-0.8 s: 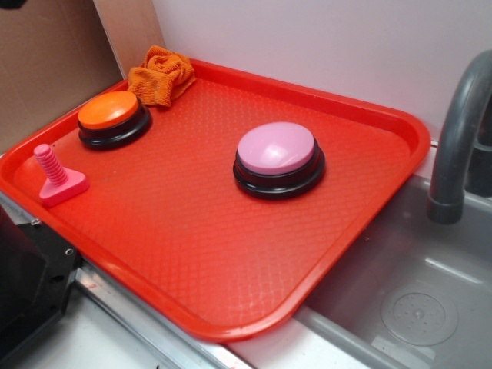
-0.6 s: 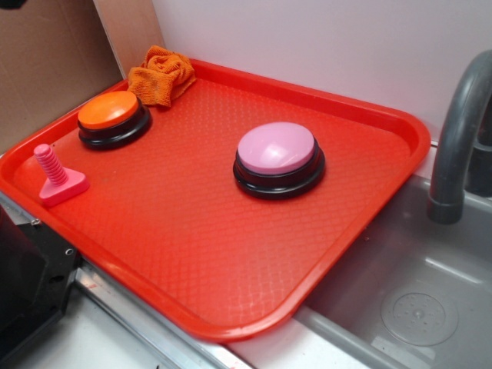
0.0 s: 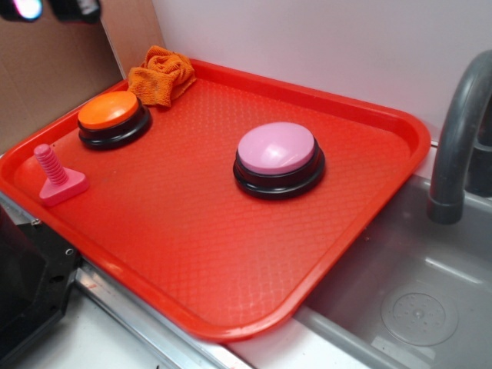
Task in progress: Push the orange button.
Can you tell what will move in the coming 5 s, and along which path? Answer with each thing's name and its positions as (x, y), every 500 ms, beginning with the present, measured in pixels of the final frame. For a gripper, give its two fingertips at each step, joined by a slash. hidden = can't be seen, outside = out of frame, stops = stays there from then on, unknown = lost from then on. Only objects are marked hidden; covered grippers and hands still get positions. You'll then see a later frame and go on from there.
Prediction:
orange button with black base: (114, 120) (114, 120) (114, 120) (114, 120) (114, 120) (114, 120) (114, 120) (114, 120) (101, 136) stops
robot's right gripper: (46, 21)/(94, 23) (72, 65)/(123, 59) (74, 92)/(121, 86) (54, 124)/(100, 113) (56, 120)/(102, 109) (56, 121)/(102, 109) (78, 103)/(125, 96) (99, 98)/(145, 93) (96, 107)/(142, 104) (92, 96)/(138, 92) (94, 90)/(143, 84)

